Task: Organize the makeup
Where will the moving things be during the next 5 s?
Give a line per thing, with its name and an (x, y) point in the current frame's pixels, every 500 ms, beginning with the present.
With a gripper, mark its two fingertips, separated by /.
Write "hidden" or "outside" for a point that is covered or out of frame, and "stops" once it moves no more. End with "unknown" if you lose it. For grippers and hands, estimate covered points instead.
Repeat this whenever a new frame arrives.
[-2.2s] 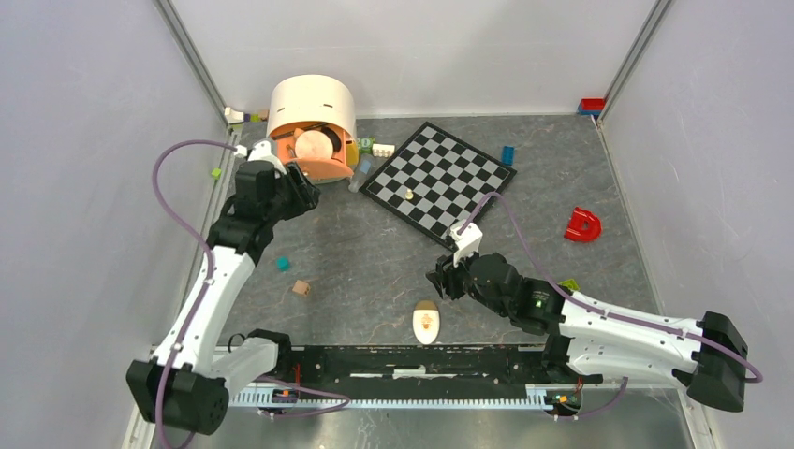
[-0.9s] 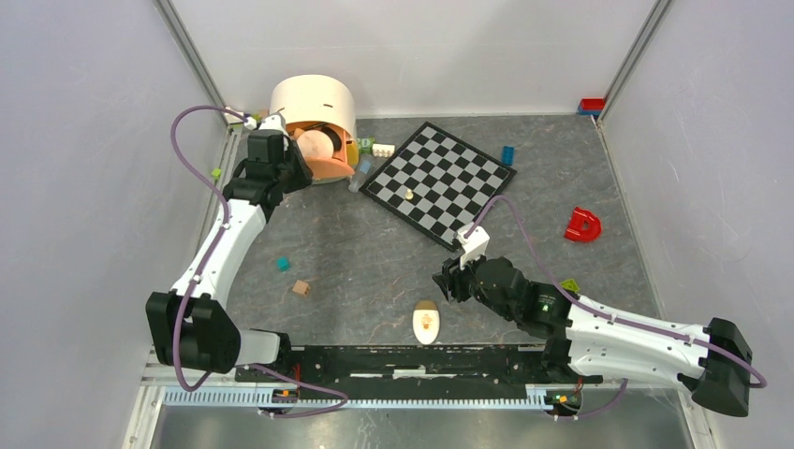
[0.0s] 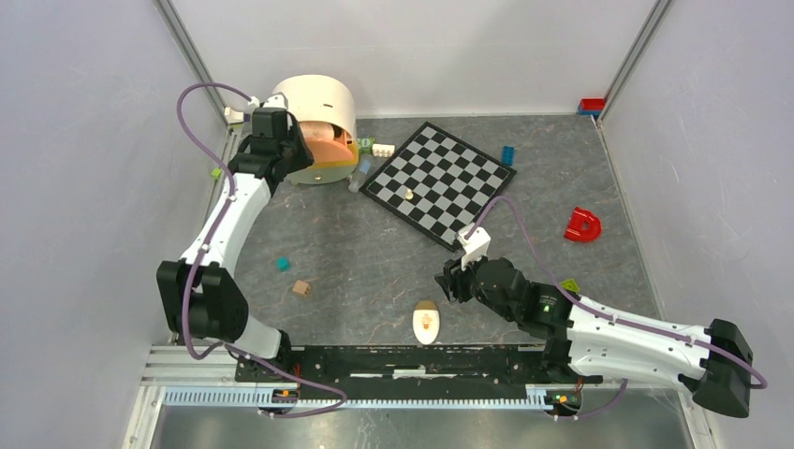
robot's left gripper: (304, 158)/(311, 155) (306, 145)/(313, 142) (306, 141)/(314, 138) (302, 142)/(319, 137) (295, 179)/(312, 172) (296, 217)/(313, 209) (297, 220)/(316, 211) (305, 240)/(327, 231) (301, 233)/(324, 220) (302, 196)/(320, 185) (307, 181)/(318, 173)
robot's right gripper: (435, 275)/(449, 266) (441, 276)/(455, 267) (443, 276)/(458, 266) (445, 277)/(461, 267) (451, 283)/(468, 274) (461, 288)/(484, 281) (458, 294)/(485, 286) (436, 302)/(466, 292) stops

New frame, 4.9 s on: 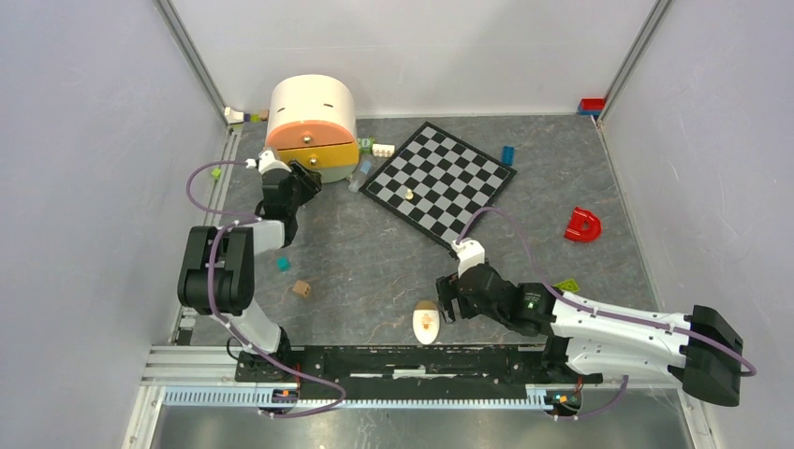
grey-green bottom drawer: (315, 169) (315, 169) (315, 167) (317, 172) (319, 181) (319, 181) (319, 181) (319, 181) (319, 182) stops
robot's left gripper: (306, 182)/(318, 173) (313, 179)/(323, 170) (319, 176)/(323, 172) (319, 185)/(324, 181) (321, 201)/(325, 196) (316, 208)/(324, 200) (316, 209)/(327, 198) (320, 201)/(328, 194) (323, 200)/(327, 196) (321, 212)/(325, 208) (317, 214)/(328, 204)
robot's right gripper: (438, 304)/(465, 291) (438, 304)/(465, 289) (438, 303)/(466, 289) (438, 303)/(465, 289) (440, 304)/(467, 291) (443, 308)/(471, 295) (443, 308)/(470, 296) (443, 308)/(470, 296) (443, 309)/(470, 296) (443, 309)/(471, 296) (434, 287)/(463, 274)

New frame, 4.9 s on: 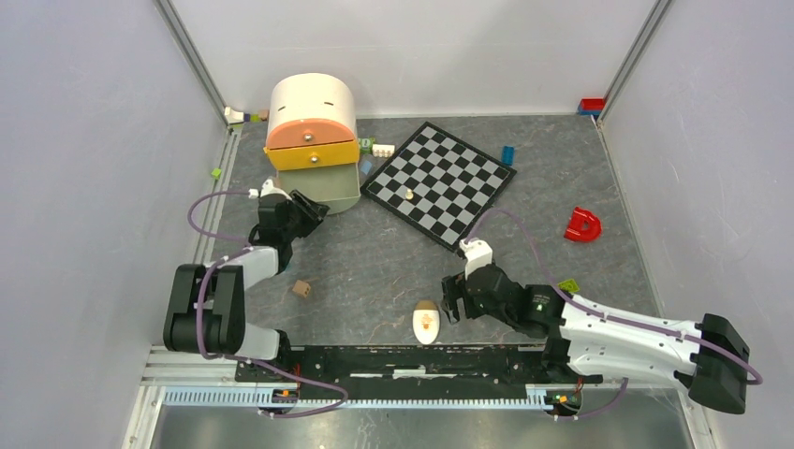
robot's left gripper: (319, 215)/(328, 207) (310, 221)/(323, 208) (300, 241)/(317, 231) (303, 246)/(321, 237) (304, 248)/(323, 239) stops
robot's right gripper: (442, 303)/(470, 291) (415, 227)/(446, 222) (372, 173)/(398, 180) (367, 156)/(386, 167) (365, 152)/(382, 164) (366, 153)/(379, 162) (371, 153)/(385, 162) (383, 159)/(394, 164) (368, 133)/(369, 133) (363, 149)/(363, 149) (360, 152)/(360, 152)

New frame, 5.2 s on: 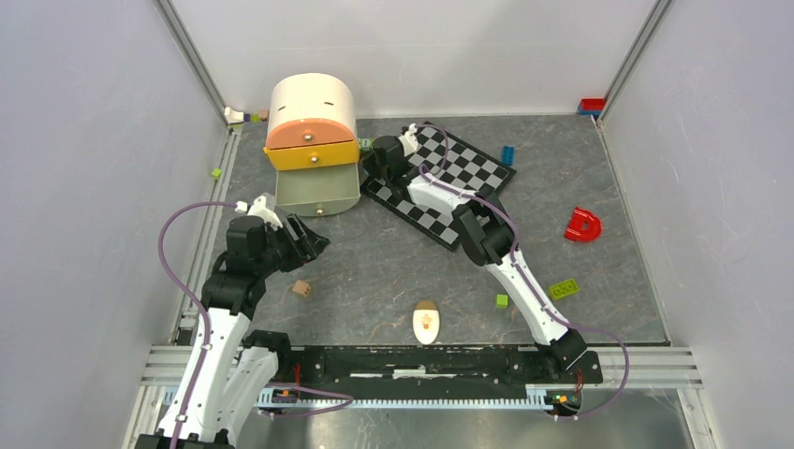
clear tube with blue label: (362, 172) (364, 174) (367, 176) (367, 176) (367, 176) (369, 179) (372, 182) (373, 185) (376, 186) (384, 191) (393, 196)
black and white chessboard: (438, 185) (440, 186) (444, 189) (444, 190) (444, 190) (448, 192) (452, 193) (452, 193) (454, 195) (460, 199) (469, 204)
small cream chess pawn: hidden hidden (415, 200) hidden hidden hidden (426, 205) (426, 205) (429, 206) (437, 210) (447, 216)
robot's right gripper: (362, 156)/(362, 156) (369, 159)/(369, 159) (393, 175)/(393, 175) (372, 137)/(372, 137) (363, 151)/(363, 151) (370, 158)/(370, 158) (380, 157)/(380, 157) (365, 160)/(365, 160) (380, 168)/(380, 168) (397, 180)/(397, 180) (410, 158)/(411, 159)

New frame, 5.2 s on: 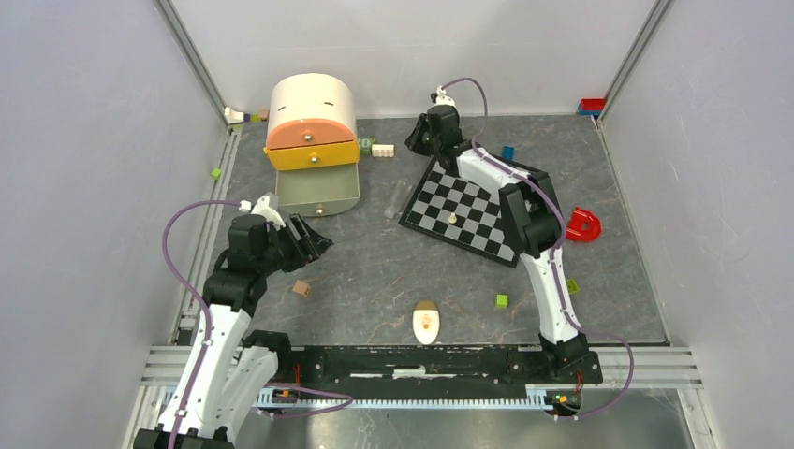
clear tube with blue label: (397, 198) (395, 222) (393, 245) (391, 255) (389, 256) (387, 255) (385, 253) (383, 250) (358, 218) (325, 195) (314, 186)
robot's left gripper: (312, 251)/(331, 242) (312, 251)/(331, 242) (312, 249)/(331, 241) (336, 256)/(357, 254) (364, 259)/(387, 261) (373, 248)/(396, 253) (381, 251)/(398, 256) (383, 252)/(397, 256) (365, 208)/(380, 209) (315, 187)/(327, 179) (306, 190)/(316, 179)
robot's right gripper: (408, 142)/(410, 142) (396, 167)/(397, 167) (390, 210)/(391, 210) (393, 199)/(396, 198) (450, 200)/(455, 199) (476, 235)/(482, 234) (486, 245)/(493, 244) (485, 249)/(503, 245) (487, 257)/(506, 253) stops

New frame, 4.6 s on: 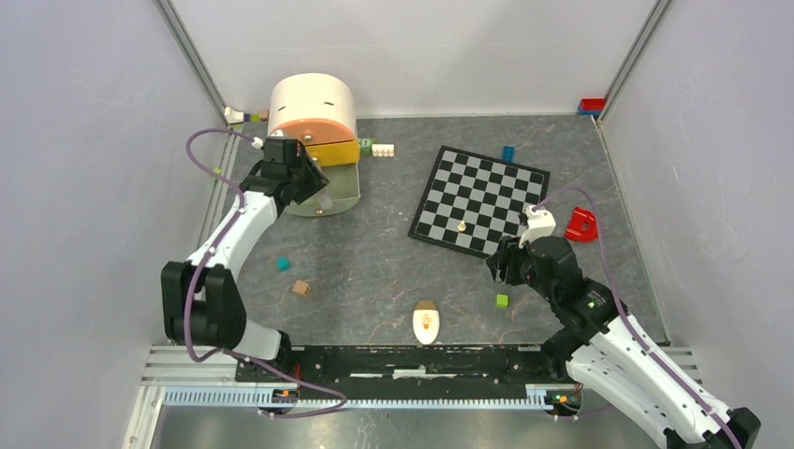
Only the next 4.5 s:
robot's left gripper: (314, 190)/(326, 181) (306, 186)/(315, 175) (308, 189)/(317, 178) (306, 188)/(316, 179) (307, 187)/(317, 178) (306, 191)/(321, 179) (299, 172)/(316, 159) (357, 265)/(389, 263) (397, 300)/(432, 305) (404, 315)/(439, 319)

